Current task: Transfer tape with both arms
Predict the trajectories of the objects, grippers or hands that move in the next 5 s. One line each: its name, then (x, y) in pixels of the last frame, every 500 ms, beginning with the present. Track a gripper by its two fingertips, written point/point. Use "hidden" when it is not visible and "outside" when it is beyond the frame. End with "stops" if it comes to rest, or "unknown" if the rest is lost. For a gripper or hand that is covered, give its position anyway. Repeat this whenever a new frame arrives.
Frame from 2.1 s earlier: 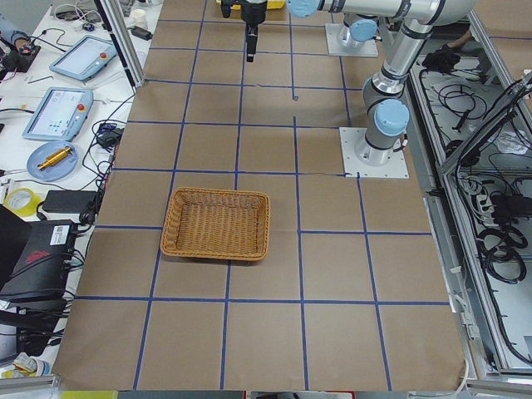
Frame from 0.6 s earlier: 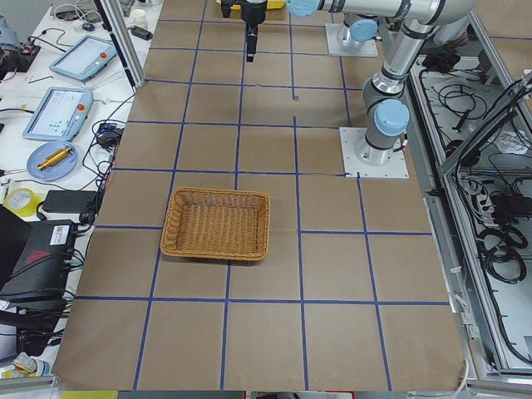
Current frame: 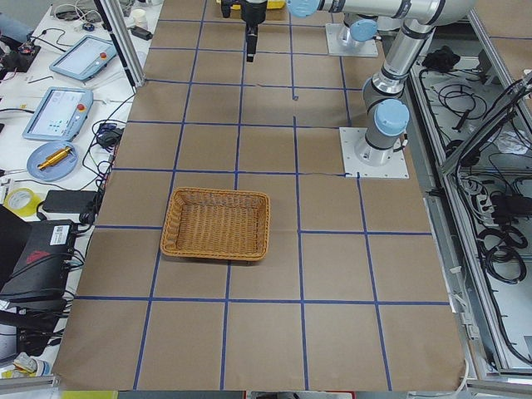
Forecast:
robot's right gripper: outside outside outside outside outside outside outside outside outside outside (231, 4)/(234, 2)

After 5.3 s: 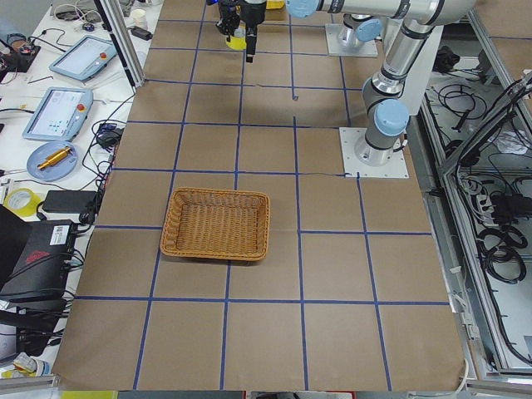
yellow tape roll: (238, 40) (247, 56) (256, 72) (261, 81) (261, 81) (261, 81) (261, 81) (261, 81) (261, 81) (254, 83) (242, 87)
robot's left gripper: (249, 63)/(249, 46) (249, 62)/(249, 46) (250, 62)/(249, 46) (249, 62)/(249, 46) (249, 62)/(249, 46) (249, 63)/(249, 47) (248, 74)/(250, 59) (257, 86)/(259, 73) (259, 92)/(260, 81) (260, 91)/(260, 88) (243, 84)/(244, 81)
robot's right gripper: (230, 41)/(233, 39) (243, 71)/(246, 69) (253, 82)/(256, 80) (247, 79)/(256, 73) (231, 35)/(242, 26) outside outside stops

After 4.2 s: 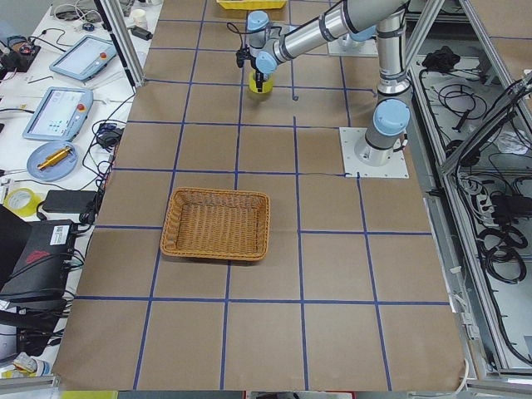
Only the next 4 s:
yellow tape roll: (261, 81) (249, 85) (237, 89) (230, 129) (225, 180) (221, 208) (218, 216) stops
robot's left gripper: (260, 93)/(261, 84) (255, 86)/(255, 83) (235, 93)/(236, 89) (221, 149)/(223, 145) (218, 204)/(221, 199) (213, 225)/(216, 220) (206, 213)/(216, 196) (216, 128)/(222, 112) (246, 67)/(246, 52)

